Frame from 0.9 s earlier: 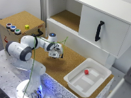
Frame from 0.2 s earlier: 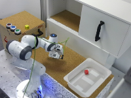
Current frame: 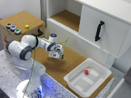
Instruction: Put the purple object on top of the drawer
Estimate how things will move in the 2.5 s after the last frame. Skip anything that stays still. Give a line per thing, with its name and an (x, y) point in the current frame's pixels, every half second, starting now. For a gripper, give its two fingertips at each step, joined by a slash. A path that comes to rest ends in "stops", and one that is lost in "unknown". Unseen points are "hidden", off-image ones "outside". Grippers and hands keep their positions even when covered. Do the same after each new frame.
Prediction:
gripper: (56, 55)/(54, 55) (55, 50)/(53, 50) (51, 39)/(49, 40) (46, 27)/(44, 28) (40, 20)/(38, 22) (36, 20)/(34, 22)

